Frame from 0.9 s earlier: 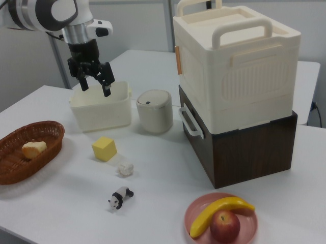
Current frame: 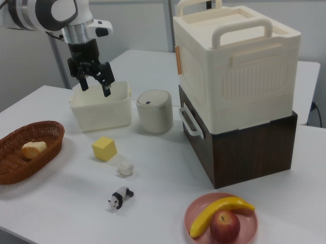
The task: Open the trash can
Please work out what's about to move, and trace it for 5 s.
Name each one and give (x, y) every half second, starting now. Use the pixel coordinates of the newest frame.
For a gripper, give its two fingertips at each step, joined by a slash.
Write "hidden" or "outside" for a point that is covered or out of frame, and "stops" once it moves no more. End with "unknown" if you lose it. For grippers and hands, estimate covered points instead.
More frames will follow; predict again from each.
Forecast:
gripper: (107, 95)/(87, 90) (107, 95)/(87, 90) (114, 91)/(103, 89) (128, 90)/(128, 90) (142, 92)/(142, 92) (147, 96)/(147, 96) (150, 98)/(150, 98) (150, 99)/(149, 99) stops

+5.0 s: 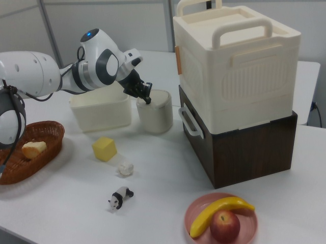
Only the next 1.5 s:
small beige trash can: (155, 112) (155, 110) (155, 107) (155, 105)
gripper: (149, 102)/(149, 102) (154, 74)/(151, 74) (136, 81)/(129, 79) (113, 92)/(96, 88)

